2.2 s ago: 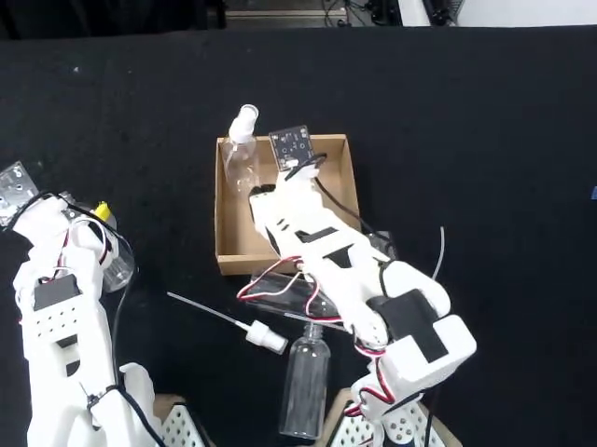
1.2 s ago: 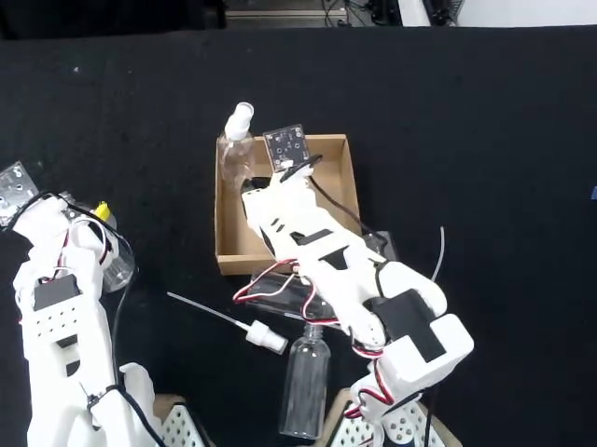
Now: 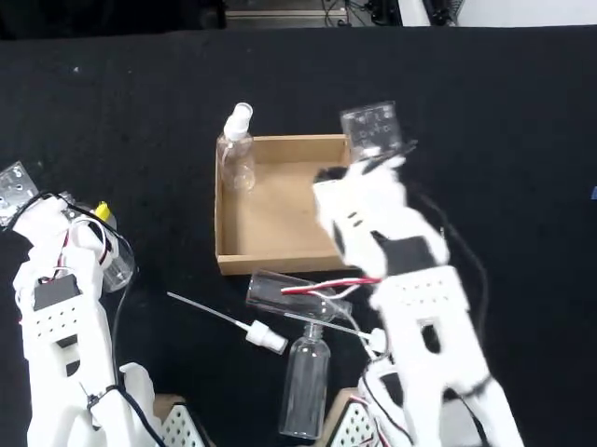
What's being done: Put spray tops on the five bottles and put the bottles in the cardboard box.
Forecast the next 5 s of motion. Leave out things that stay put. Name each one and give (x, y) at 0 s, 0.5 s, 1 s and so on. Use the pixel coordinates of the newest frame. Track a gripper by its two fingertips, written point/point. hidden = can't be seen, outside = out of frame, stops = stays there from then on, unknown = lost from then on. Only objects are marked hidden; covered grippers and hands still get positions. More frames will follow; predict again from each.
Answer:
white spray top with tube: (241, 325) (241, 325) (241, 325) hidden hidden (243, 325) hidden hidden (548, 295) stops
clear plastic bottle: (101, 246) (102, 248) (87, 254) (76, 258) stops
left gripper: (71, 223)/(104, 203) (72, 226)/(105, 205) (53, 234)/(82, 212) (39, 239)/(67, 215) stops
right gripper: (326, 170)/(341, 166) (301, 253)/(319, 239) (257, 320)/(274, 294) (250, 342)/(265, 313) (253, 343)/(267, 317) (260, 308)/(272, 291) (364, 247)/(381, 241) (519, 264)/(539, 273) (498, 242)/(523, 250) (450, 203)/(477, 207) (406, 199)/(431, 200)

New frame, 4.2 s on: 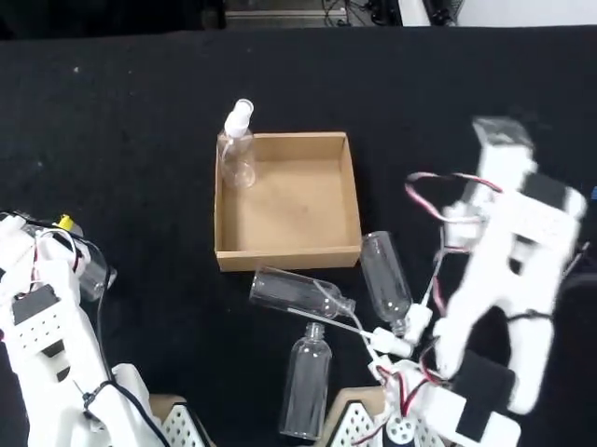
clear bottle with spray top: (237, 147) (236, 147) (235, 147) (234, 147) (240, 149) (241, 156) (240, 158) (241, 158) (244, 159) stops
cardboard box: (286, 201) (285, 201) (283, 202) (282, 202) (283, 208) (287, 212) (289, 212) (289, 213) stops
clear plastic bottle: (386, 280) (386, 280) (386, 280) (386, 280) (389, 286) (391, 288) (393, 289) (393, 289) (396, 292) stops
right gripper: (476, 205)/(504, 210) (432, 201)/(458, 204) (389, 197)/(413, 197) (345, 194)/(368, 191) (351, 204)/(363, 203) (355, 206)/(364, 205) (357, 206)/(366, 204) (357, 206)/(367, 204) (358, 210)/(367, 209) (357, 212)/(371, 210) (374, 191)/(394, 187)

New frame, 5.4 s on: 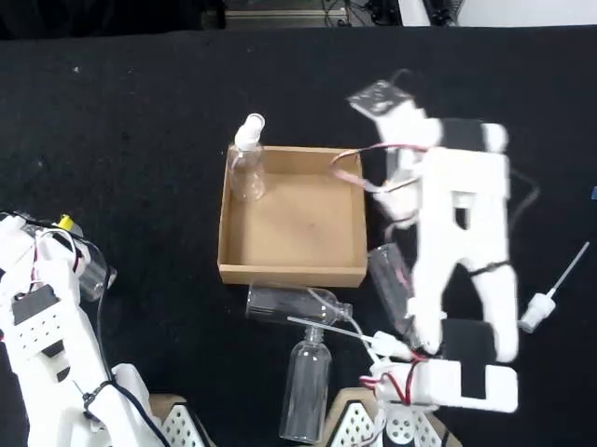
right gripper: (390, 170)/(416, 165) (468, 234)/(491, 245) (531, 286)/(550, 309) (532, 291)/(550, 314) (527, 285)/(550, 306) (521, 283)/(544, 305) (516, 282)/(536, 306) (518, 277)/(541, 297) (521, 270)/(548, 286) (518, 268)/(543, 283) (515, 272)/(538, 284)

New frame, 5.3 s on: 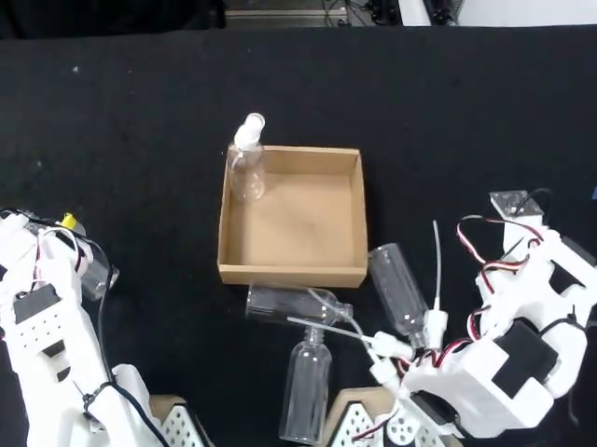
white spray top with tube: hidden hidden hidden hidden hidden hidden (451, 143) (363, 120) (280, 106) (241, 109) (221, 101)
clear plastic bottle: (79, 256) (88, 253) (90, 252) (90, 252) (90, 252) (90, 252) (96, 248) (94, 239) (114, 229) (154, 221) (168, 209)
left gripper: (41, 237)/(70, 213) (51, 232)/(81, 209) (53, 231)/(83, 209) (53, 231)/(83, 209) (53, 231)/(83, 209) (53, 231)/(83, 209) (62, 226)/(93, 205) (60, 219)/(96, 197) (85, 212)/(126, 196) (135, 204)/(181, 201) (151, 190)/(199, 192)
right gripper: (513, 277)/(534, 287) (521, 227)/(543, 235) (520, 259)/(546, 273) (525, 263)/(549, 278) (524, 262)/(544, 274) (522, 239)/(541, 248) (471, 174)/(496, 177) (343, 120)/(377, 112) (255, 110)/(291, 93) (213, 112)/(250, 90) (194, 104)/(231, 82)

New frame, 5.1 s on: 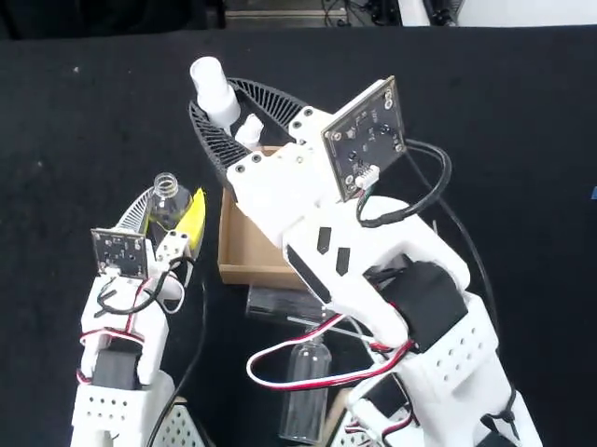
white spray top with tube: (218, 100) (255, 80) (262, 85) (199, 112) (196, 114) (196, 109) (196, 109) (194, 111) (193, 113) (184, 120) (175, 126)
clear plastic bottle: (169, 207) (161, 187) (184, 189) stops
left gripper: (153, 187)/(201, 189) (143, 158)/(193, 159) (165, 160)/(218, 166) stops
right gripper: (191, 102)/(229, 80) (228, 78)/(266, 61) (233, 82)/(282, 62) (170, 112)/(216, 86) (168, 114)/(213, 86) (168, 108)/(215, 81) (168, 108)/(215, 81) (166, 110)/(212, 82) (165, 111)/(210, 85) (156, 124)/(202, 92) (149, 132)/(192, 99)

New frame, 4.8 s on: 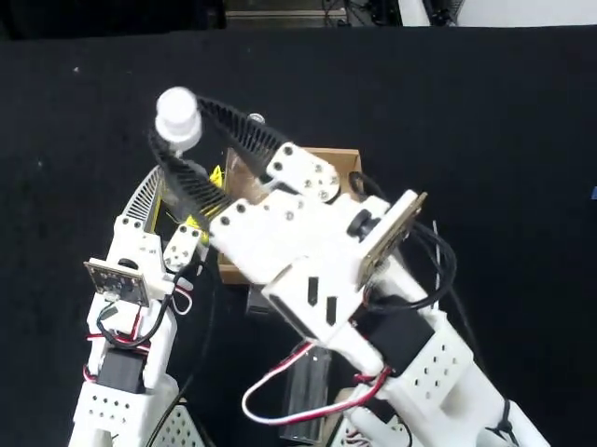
white spray top with tube: (178, 124) (171, 128) (165, 132) (167, 143) (183, 164) (184, 175) (183, 177) (184, 178) (189, 197) (143, 176) (42, 178)
clear plastic bottle: (184, 189) (184, 189) (184, 189) (185, 191) (188, 195) (188, 196) (188, 196) (189, 197) (189, 227) (150, 198) (55, 199)
left gripper: (165, 160)/(218, 166) (165, 161)/(218, 166) (165, 161)/(218, 167) (166, 163)/(219, 169) (168, 168)/(222, 173) (168, 170)/(223, 173) (168, 170)/(223, 173) (169, 170)/(223, 174) (175, 201)/(222, 207) (128, 172)/(180, 171) (24, 176)/(75, 160)
right gripper: (151, 131)/(197, 97) (145, 134)/(185, 103) (138, 136)/(174, 110) (139, 142)/(172, 116) (151, 152)/(183, 122) (180, 134)/(212, 105) (317, 128)/(366, 114) (368, 168)/(415, 162) (369, 169)/(413, 173) (372, 176)/(417, 178) (369, 179)/(414, 181)

